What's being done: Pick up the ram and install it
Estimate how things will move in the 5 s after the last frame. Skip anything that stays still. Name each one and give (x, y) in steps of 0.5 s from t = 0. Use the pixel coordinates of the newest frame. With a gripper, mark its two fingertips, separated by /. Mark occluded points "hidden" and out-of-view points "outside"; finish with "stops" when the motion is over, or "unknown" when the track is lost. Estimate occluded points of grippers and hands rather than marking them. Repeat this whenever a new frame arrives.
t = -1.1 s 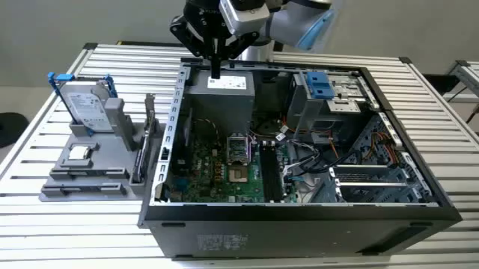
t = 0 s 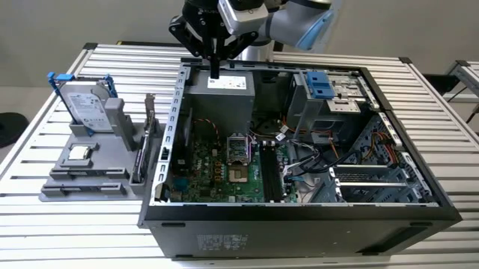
gripper: (216, 76)/(216, 76) (215, 76)/(215, 76) (214, 76)/(214, 76) (212, 76)/(212, 76) (210, 75)/(210, 75) (208, 75)/(208, 75) (206, 75)/(206, 75) (203, 75)/(203, 75) (200, 75)/(200, 75) (194, 75)/(194, 75) (188, 75)/(188, 75)

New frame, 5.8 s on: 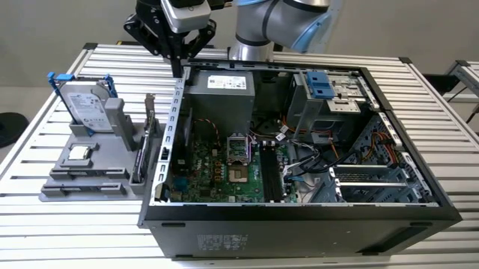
gripper: (180, 75)/(180, 75) (176, 75)/(176, 75) (172, 74)/(172, 74) (168, 74)/(168, 74) (164, 74)/(164, 74) (161, 74)/(161, 74) (157, 74)/(157, 74) (154, 74)/(154, 74) (151, 74)/(151, 74) (148, 74)/(148, 74) (144, 74)/(144, 74)

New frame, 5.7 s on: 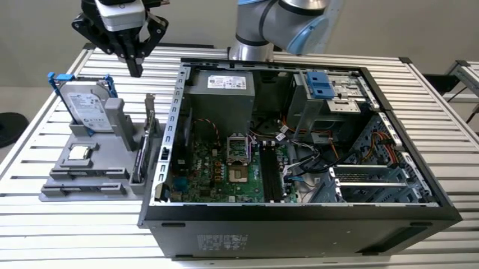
gripper: (138, 74)/(138, 74) (135, 74)/(135, 74) (131, 74)/(131, 74) (128, 74)/(128, 74) (125, 74)/(125, 74) (122, 73)/(122, 73) (119, 73)/(119, 73) (116, 73)/(116, 73) (113, 73)/(113, 73) (110, 73)/(110, 73) (107, 73)/(107, 73)

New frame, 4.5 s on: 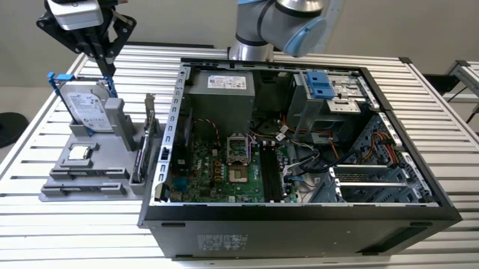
gripper: (110, 73)/(110, 73) (107, 73)/(107, 73) (104, 73)/(104, 73) (101, 73)/(101, 73) (98, 73)/(98, 73) (96, 73)/(96, 73) (93, 73)/(93, 73) (91, 73)/(91, 73) (88, 73)/(88, 73) (85, 73)/(85, 73) (83, 73)/(83, 73)

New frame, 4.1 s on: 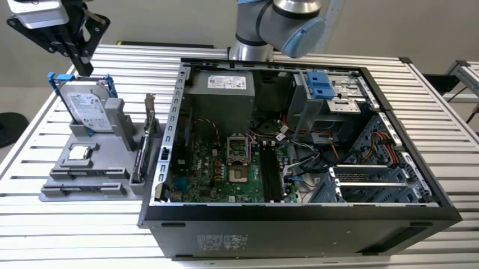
gripper: (87, 73)/(87, 73) (85, 73)/(85, 73) (82, 73)/(82, 73) (80, 73)/(80, 73) (78, 73)/(78, 73) (75, 72)/(75, 72) (72, 72)/(72, 72) (69, 72)/(69, 72) (66, 72)/(66, 72) stops

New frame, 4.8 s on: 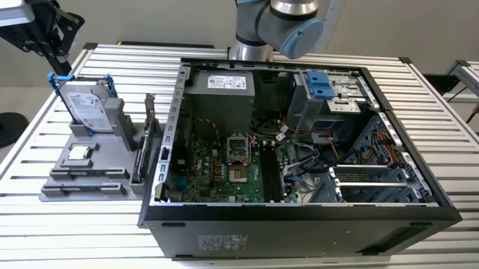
gripper: (65, 72)/(65, 72) (65, 73)/(65, 73) (63, 75)/(63, 75) (63, 76)/(63, 76) (62, 77)/(62, 77) (60, 80)/(60, 80) (58, 82)/(58, 82) (57, 85)/(57, 85) (55, 87)/(55, 87) stops

